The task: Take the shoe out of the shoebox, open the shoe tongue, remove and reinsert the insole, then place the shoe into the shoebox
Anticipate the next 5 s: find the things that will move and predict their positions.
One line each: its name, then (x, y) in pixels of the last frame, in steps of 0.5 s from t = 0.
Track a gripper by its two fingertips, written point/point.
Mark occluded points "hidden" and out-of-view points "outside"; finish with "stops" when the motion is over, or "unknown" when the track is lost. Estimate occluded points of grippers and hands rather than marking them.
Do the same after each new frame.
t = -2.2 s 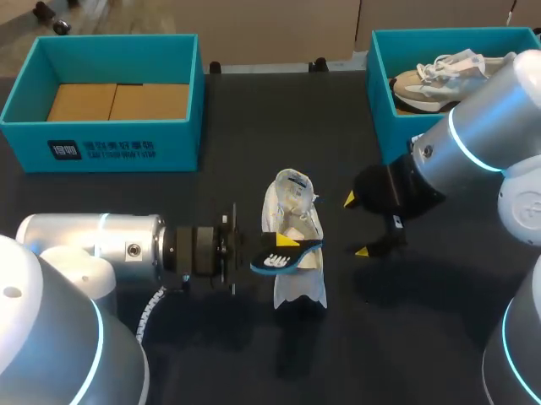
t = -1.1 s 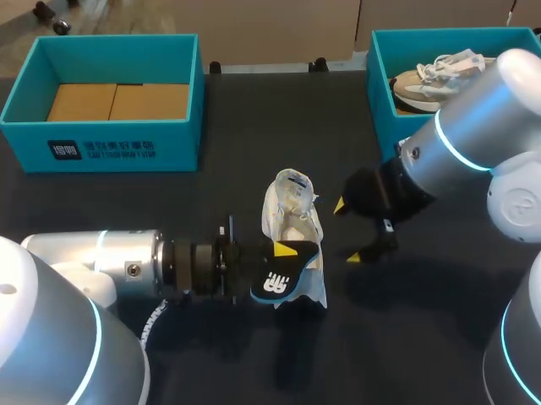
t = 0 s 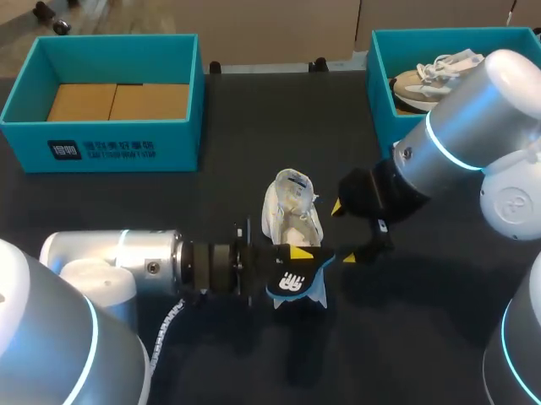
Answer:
black insole with blue edge: (298, 268) (299, 272) (300, 270) (300, 267) (299, 262) (299, 256) (298, 252) (300, 253) (300, 250) stops
robot's left gripper: (312, 259)/(312, 263) (312, 265)/(312, 268) (313, 264)/(313, 267) (309, 262)/(309, 265) (305, 258)/(305, 261) (306, 254)/(306, 258) (304, 252)/(304, 255) (306, 241)/(305, 254) (305, 239)/(305, 253) (299, 247)/(299, 257) (299, 254)/(299, 257)

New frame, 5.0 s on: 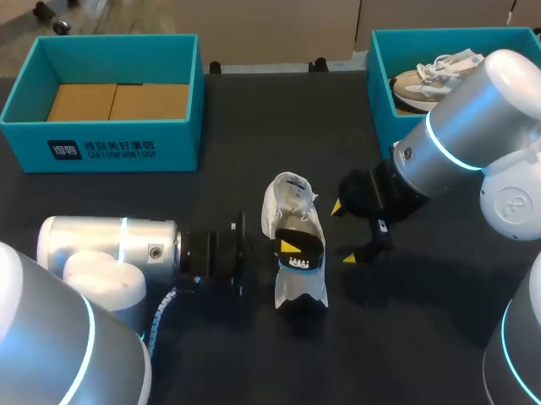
robot's left gripper: (299, 254)/(299, 257) (297, 244)/(297, 248) (301, 248)/(301, 252) (298, 255)/(298, 258) (300, 248)/(300, 256) (302, 239)/(300, 260) (295, 251)/(294, 264) (293, 258)/(293, 260) (298, 253)/(297, 257) (295, 245)/(294, 262) (295, 259)/(295, 261)

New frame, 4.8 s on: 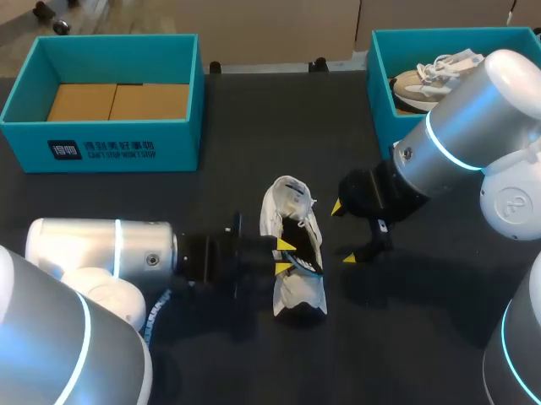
robot's left gripper: (293, 250)/(292, 262) (293, 260)/(293, 262) (295, 253)/(295, 255) (299, 250)/(298, 266) (297, 262)/(297, 264) (300, 251)/(299, 265) (292, 235)/(289, 264) (287, 221)/(278, 260) (282, 214)/(265, 252) (286, 209)/(259, 250) (287, 208)/(259, 249)

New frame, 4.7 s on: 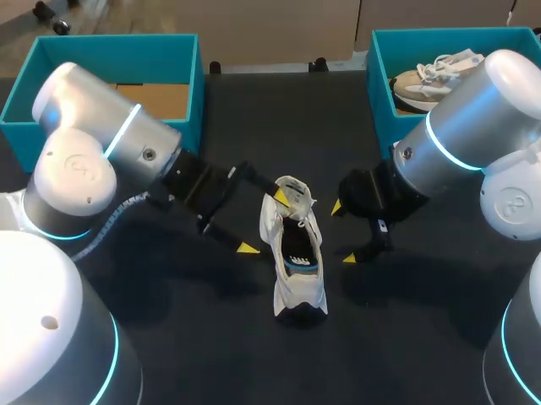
robot's left gripper: (286, 209)/(259, 249) (287, 208)/(259, 249) (287, 209)/(259, 249) (287, 208)/(259, 249) (282, 207)/(248, 242) (280, 205)/(238, 229) (273, 217)/(248, 224) (268, 216)/(267, 216) (271, 213)/(270, 213) (275, 220)/(275, 220) (295, 234)/(294, 234)
robot's right gripper: (348, 260)/(337, 218) (356, 258)/(347, 216) (395, 249)/(376, 209) (421, 224)/(402, 185) (424, 228)/(404, 188) stops

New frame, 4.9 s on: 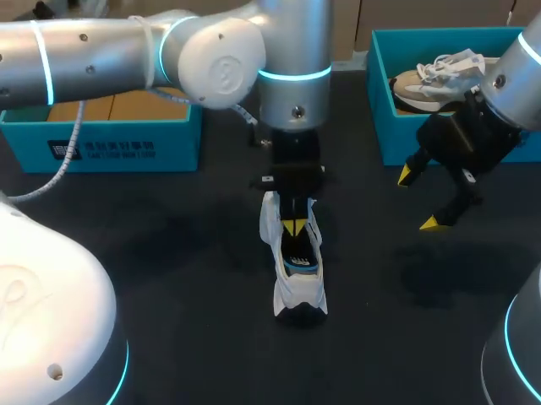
robot's left gripper: (293, 232)/(292, 232) (294, 242)/(293, 242) (298, 243)/(297, 243) (298, 248)/(297, 248) (296, 256)/(295, 256) (298, 257)/(297, 257) (300, 264)/(300, 264) (301, 277)/(300, 277) (308, 278)/(307, 278) (304, 288)/(304, 288) (305, 284)/(304, 284)

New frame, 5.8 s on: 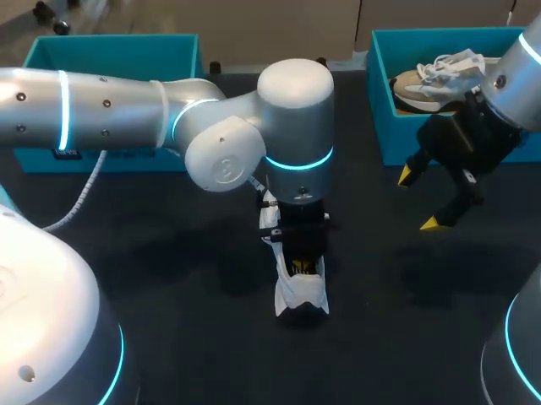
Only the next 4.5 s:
robot's left gripper: (301, 265)/(300, 265) (297, 250)/(296, 251) (297, 240)/(296, 240) (307, 237)/(288, 240) (318, 229)/(274, 238) (316, 228)/(271, 234) (315, 213)/(271, 218) (306, 192)/(262, 197) (294, 195)/(282, 196) (293, 206)/(281, 207)

